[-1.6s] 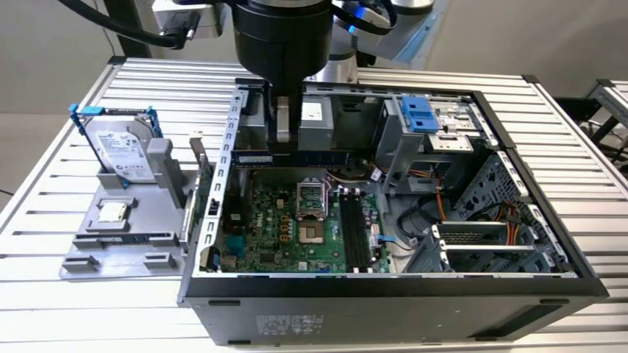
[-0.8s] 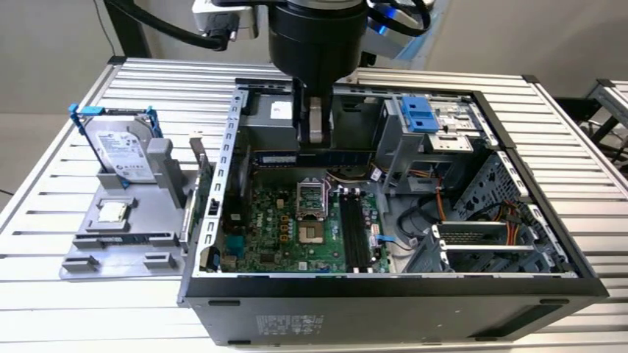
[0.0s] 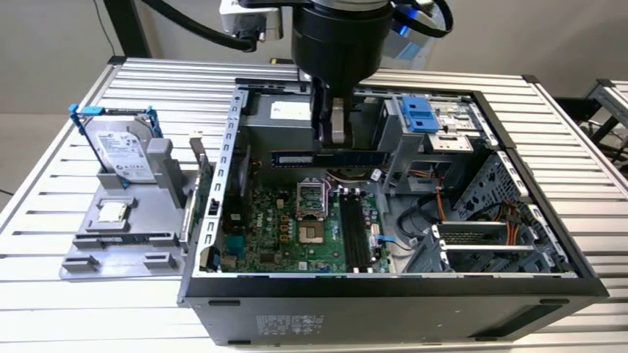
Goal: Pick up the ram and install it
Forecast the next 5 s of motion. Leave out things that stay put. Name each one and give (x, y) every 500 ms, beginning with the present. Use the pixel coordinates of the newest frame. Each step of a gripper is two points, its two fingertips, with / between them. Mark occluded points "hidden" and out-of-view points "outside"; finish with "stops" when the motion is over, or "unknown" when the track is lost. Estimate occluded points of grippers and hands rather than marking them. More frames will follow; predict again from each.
blue RAM stick: (330, 159) (341, 159) (352, 160) (363, 160) (375, 160) (379, 160) (383, 159) (389, 159) (396, 160) (401, 160) (401, 157)
gripper: (321, 159)/(321, 159) (330, 159)/(330, 159) (342, 160)/(342, 160) (355, 160)/(355, 160) (364, 160)/(364, 160) (370, 160)/(370, 160) (372, 160)/(372, 160) (377, 160)/(377, 160) (387, 160)/(387, 160) stops

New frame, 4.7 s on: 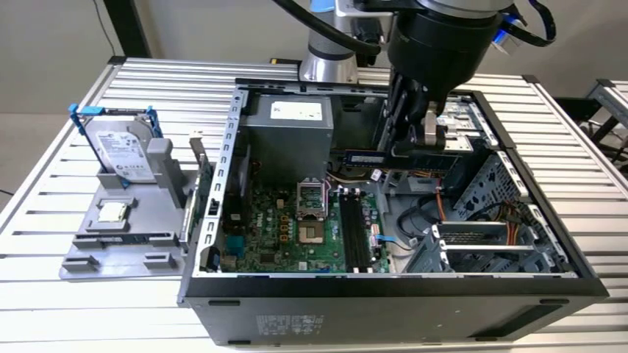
blue RAM stick: (402, 160) (400, 154) (398, 149) (396, 144) (393, 138) (391, 133) (390, 130) stops
gripper: (391, 160)/(391, 160) (391, 160)/(391, 160) (388, 152)/(388, 152) (386, 144)/(386, 144) (384, 138)/(384, 138) (382, 133)/(382, 133) stops

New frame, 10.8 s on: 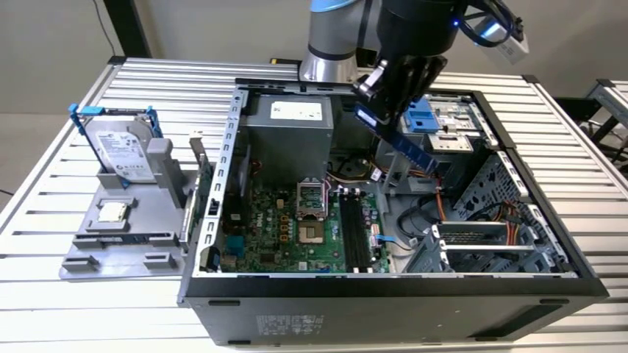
blue RAM stick: (394, 138) (394, 140) (394, 141) (392, 141) (392, 142) (391, 143) (391, 144) (390, 144) (389, 144) stops

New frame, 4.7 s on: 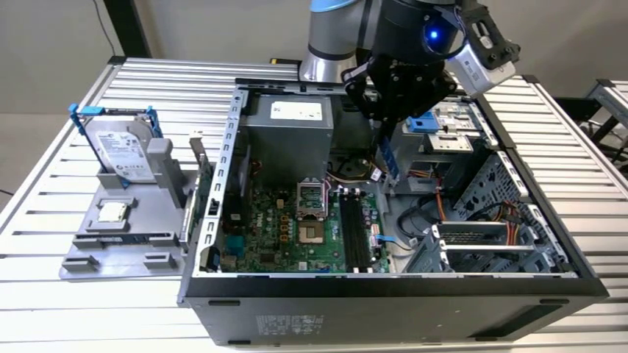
blue RAM stick: (385, 145) (385, 148) (385, 150) (386, 153) (387, 155) (388, 160) (389, 163) (389, 166) (389, 170) (388, 174) (386, 179)
gripper: (381, 138)/(381, 138) (380, 141)/(380, 141) (382, 143)/(382, 143) (382, 144)/(382, 144) (383, 146)/(383, 146) (386, 149)/(386, 149) (387, 152)/(387, 152) (387, 155)/(387, 155) (387, 159)/(387, 159) (386, 163)/(386, 163) (385, 167)/(385, 167)

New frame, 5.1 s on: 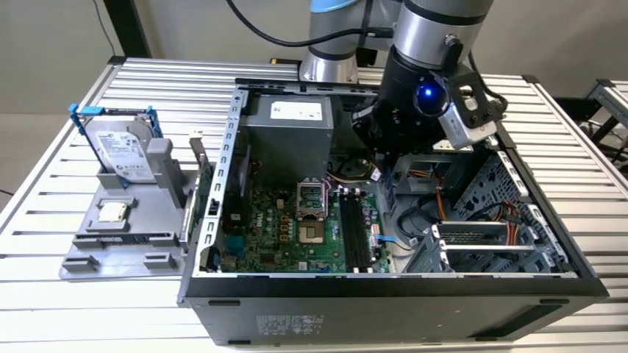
blue RAM stick: (386, 179) (384, 182) (383, 185) (381, 189) (380, 192) (380, 193) (379, 196) (378, 200) (377, 203) (376, 207) (375, 210)
gripper: (385, 168)/(385, 168) (383, 171)/(383, 171) (382, 176)/(382, 176) (381, 179)/(381, 179) (379, 183)/(379, 183) (379, 183)/(379, 183) (379, 185)/(379, 185) (378, 191)/(378, 191) (377, 196)/(377, 196) (375, 200)/(375, 200) (375, 203)/(375, 203)

